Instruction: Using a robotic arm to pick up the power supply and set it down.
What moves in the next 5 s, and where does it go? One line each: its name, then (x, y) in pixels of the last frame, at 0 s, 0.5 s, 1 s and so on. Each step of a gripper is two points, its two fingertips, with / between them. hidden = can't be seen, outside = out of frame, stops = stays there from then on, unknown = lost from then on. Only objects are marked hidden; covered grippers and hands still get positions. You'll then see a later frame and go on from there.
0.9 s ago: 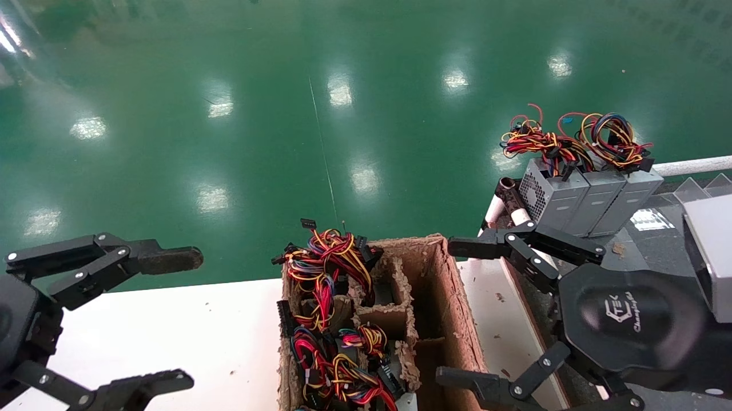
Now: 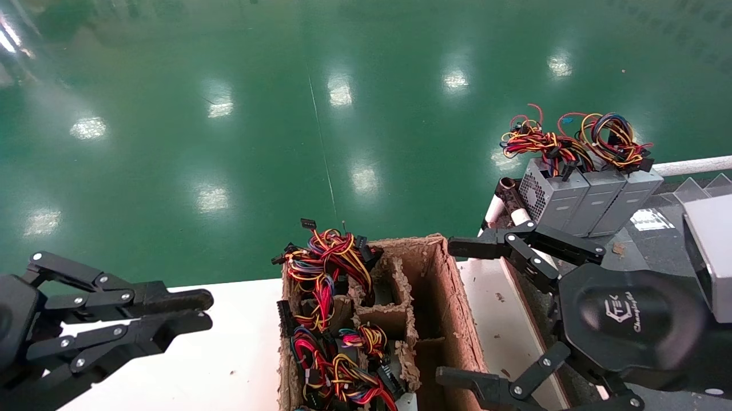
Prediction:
gray power supply with colored cables: hidden hidden hidden hidden hidden hidden hidden hidden hidden (320, 405) (370, 313)
robot's left gripper: (167, 341)/(171, 312) (169, 331)/(171, 321) (165, 347)/(171, 306) (146, 388)/(163, 278) outside/(151, 262) outside/(148, 259) stops
robot's right gripper: (441, 374)/(448, 270) (436, 377)/(444, 277) outside/(420, 329) outside/(392, 382) outside outside outside outside outside outside (340, 288)/(342, 280)

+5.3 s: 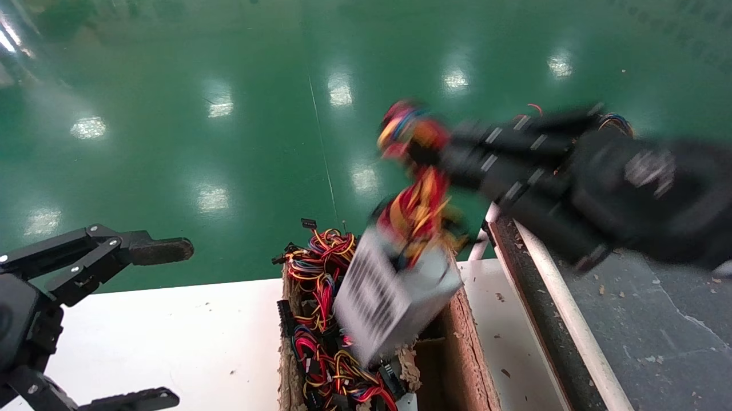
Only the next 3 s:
gray power supply with colored cables: (400, 258) (558, 186) (635, 212) (584, 220) (580, 219) (575, 217) (573, 215)
robot's right gripper: (422, 167)/(425, 160) (590, 96)/(593, 91) (644, 141)/(647, 137) (596, 148)/(599, 144) (581, 145)/(584, 141) (576, 148)/(585, 136) (542, 172)/(563, 139)

